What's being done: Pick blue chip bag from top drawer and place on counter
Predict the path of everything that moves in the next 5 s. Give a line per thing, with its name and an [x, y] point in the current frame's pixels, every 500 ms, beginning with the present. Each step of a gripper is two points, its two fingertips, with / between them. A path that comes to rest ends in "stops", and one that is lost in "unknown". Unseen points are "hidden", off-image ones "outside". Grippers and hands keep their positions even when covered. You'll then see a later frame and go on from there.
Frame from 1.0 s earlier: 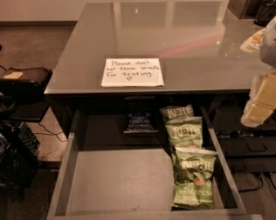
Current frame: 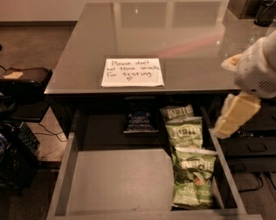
robot gripper: [216, 134]/[222, 65] [200, 139]/[209, 74] [185, 144]/[196, 84] [173, 150]/[185, 94] [161, 156]/[173, 104] [148, 158]/[159, 109] [135, 156]/[147, 109] [137, 155]/[148, 108] [136, 151]/[147, 104] [133, 142]/[144, 101] [131, 135]/[140, 103]

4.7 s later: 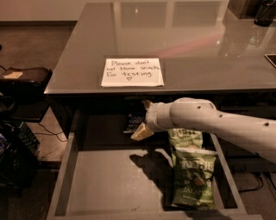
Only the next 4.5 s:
robot gripper: [132, 138]/[143, 101] [131, 133]/[139, 104] [131, 132]/[139, 105] [132, 132]/[140, 106] [132, 132]/[141, 107] [133, 131]/[140, 109] [133, 130]/[140, 111] [134, 127]/[139, 113] [135, 123]/[138, 114] [133, 122]/[136, 114]

